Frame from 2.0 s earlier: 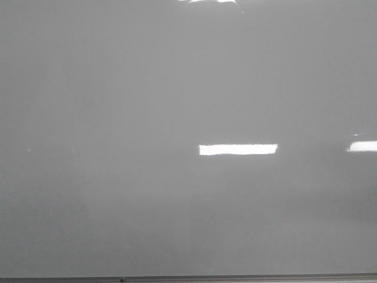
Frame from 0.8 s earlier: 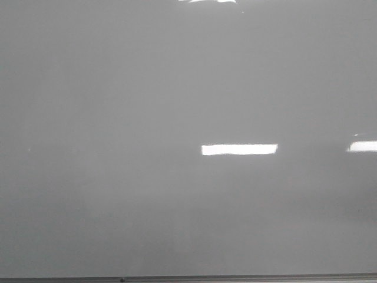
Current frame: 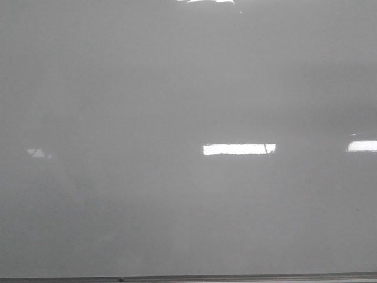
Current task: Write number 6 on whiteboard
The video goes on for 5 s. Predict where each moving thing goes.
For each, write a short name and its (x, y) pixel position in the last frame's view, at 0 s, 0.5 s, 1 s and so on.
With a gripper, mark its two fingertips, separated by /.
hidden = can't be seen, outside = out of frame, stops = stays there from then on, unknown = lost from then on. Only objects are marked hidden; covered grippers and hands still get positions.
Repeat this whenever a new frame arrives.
whiteboard marker with taped grip: hidden hidden hidden hidden hidden hidden (4, 99) (68, 107) (141, 98) (178, 90) (197, 83)
left gripper: outside outside outside outside outside outside outside (41, 140)/(54, 129) (112, 134)/(127, 122) (144, 127)/(160, 114) (156, 118)/(172, 106)
right gripper: outside outside outside outside outside outside outside outside (217, 105)/(216, 72) (222, 100)/(223, 68) (230, 92)/(233, 62)

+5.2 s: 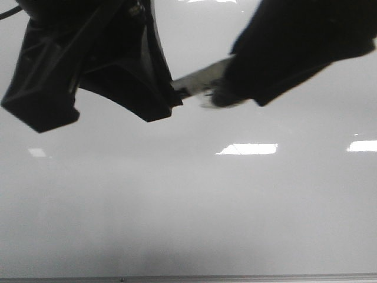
whiteboard marker with taped grip: (204, 80) (298, 72) (351, 55) (274, 18) (246, 34) (245, 85) (236, 89) (240, 63) (216, 74) (175, 97) (163, 83)
left gripper: (160, 116)/(177, 103) outside outside outside outside outside outside outside outside (73, 85)/(80, 29) (119, 106)/(128, 62)
right gripper: (233, 90)/(237, 60) outside outside (287, 26)/(289, 12) (255, 45)/(259, 30) (257, 99)/(261, 81) (246, 105)/(251, 87) (254, 82)/(259, 63) (241, 97)/(244, 72) (212, 123)/(212, 91) (205, 112)/(205, 78)

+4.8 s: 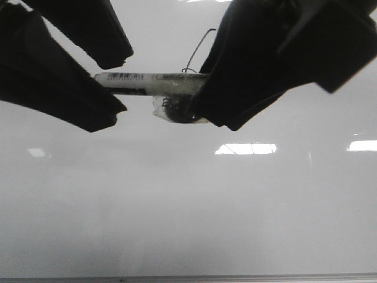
whiteboard marker with taped grip: (164, 86) (162, 80) (158, 75) hidden hidden hidden hidden hidden hidden hidden hidden
left gripper: (115, 117)/(123, 59) (124, 93)/(135, 67) (127, 87)/(140, 68) outside outside outside outside outside outside outside outside
right gripper: (205, 114)/(205, 81) (204, 109)/(204, 74) (191, 100)/(192, 66) outside outside outside outside outside outside outside outside

